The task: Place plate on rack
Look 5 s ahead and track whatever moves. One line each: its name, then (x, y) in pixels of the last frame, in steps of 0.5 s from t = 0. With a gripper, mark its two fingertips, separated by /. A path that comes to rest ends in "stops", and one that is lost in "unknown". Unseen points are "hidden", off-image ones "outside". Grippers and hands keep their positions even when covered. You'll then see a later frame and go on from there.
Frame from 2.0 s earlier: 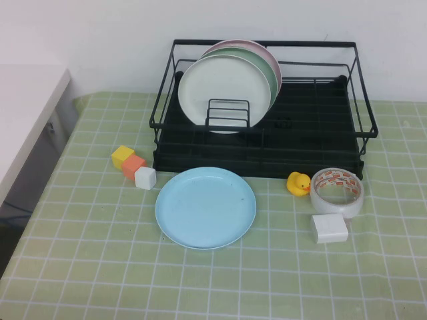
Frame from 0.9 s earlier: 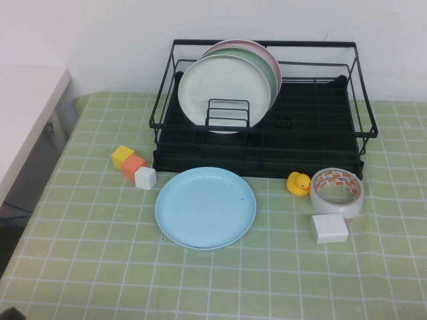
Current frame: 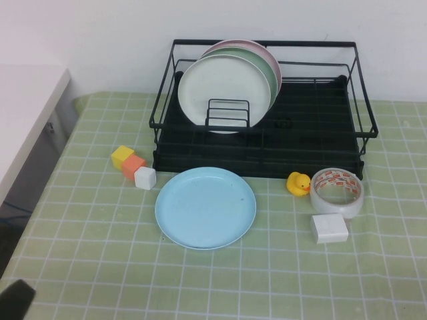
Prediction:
light blue plate: (206, 208) (206, 208) (206, 208) (206, 208) (210, 208) (227, 206) (225, 211) (224, 230) (220, 231) (216, 206) (215, 135)
robot's left gripper: (18, 288)/(18, 288) (64, 237)/(64, 237) (129, 191)/(150, 193) (157, 203)/(174, 205) (164, 207)/(170, 207) (187, 193)/(187, 193) (163, 196)/(163, 196) (159, 196)/(159, 196) (158, 196)/(158, 196) (145, 189)/(151, 192) (89, 174)/(106, 174)
robot's right gripper: outside outside outside outside outside outside outside (355, 164)/(363, 142) (256, 216)/(260, 194) (248, 183)/(250, 177) (257, 88)/(258, 81)

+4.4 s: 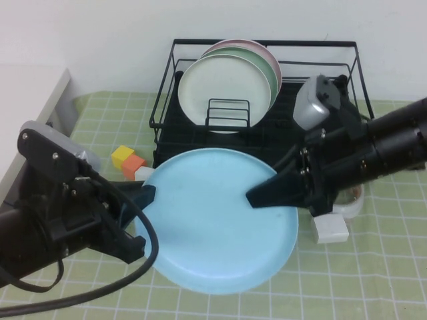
light blue plate: (216, 221) (215, 149) (215, 77) (219, 55) (225, 67) (226, 90) (227, 104) stops
robot's left gripper: (149, 192)/(151, 193) (100, 167)/(124, 169) (98, 257)/(99, 257) (114, 286)/(115, 286) (111, 283)/(111, 283) (108, 281)/(108, 281) (97, 277)/(97, 277) (13, 235)/(13, 235) stops
robot's right gripper: (250, 197)/(252, 190) (256, 112)/(257, 105) (242, 22)/(244, 15) (243, 59)/(246, 53) (246, 50)/(249, 45) (242, 75)/(248, 65) (273, 30)/(280, 22) outside outside outside outside

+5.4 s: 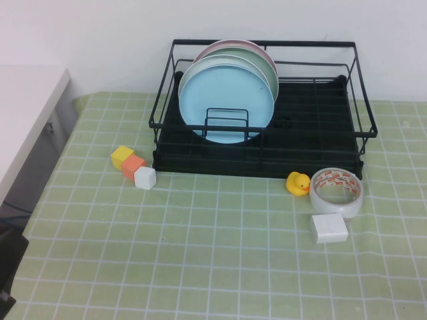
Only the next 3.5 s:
robot's left gripper: (15, 235)/(15, 235) (15, 235)/(15, 235) (15, 235)/(15, 235) outside outside outside outside outside

